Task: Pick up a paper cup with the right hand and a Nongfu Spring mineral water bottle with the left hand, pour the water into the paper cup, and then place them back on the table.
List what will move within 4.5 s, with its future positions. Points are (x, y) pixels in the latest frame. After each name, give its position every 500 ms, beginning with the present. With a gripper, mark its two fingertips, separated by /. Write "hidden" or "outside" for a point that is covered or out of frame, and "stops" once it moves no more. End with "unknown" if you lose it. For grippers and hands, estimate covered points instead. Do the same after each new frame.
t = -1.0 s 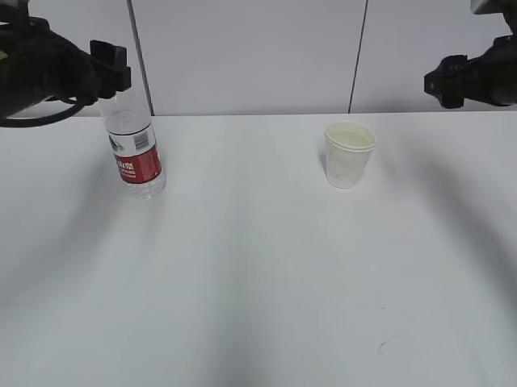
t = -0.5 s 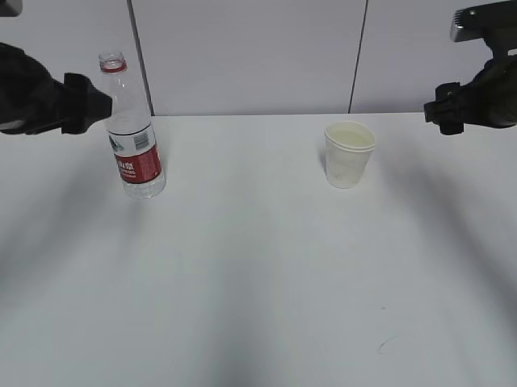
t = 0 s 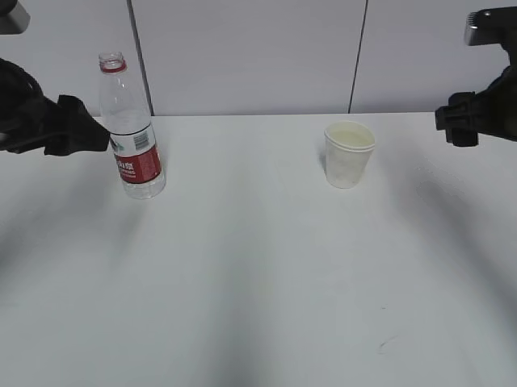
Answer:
robot's left gripper: (55, 134)/(95, 139) outside/(11, 204) outside outside outside stops
robot's right gripper: (451, 135)/(504, 129) (478, 218)/outside (483, 233)/outside outside outside outside stops

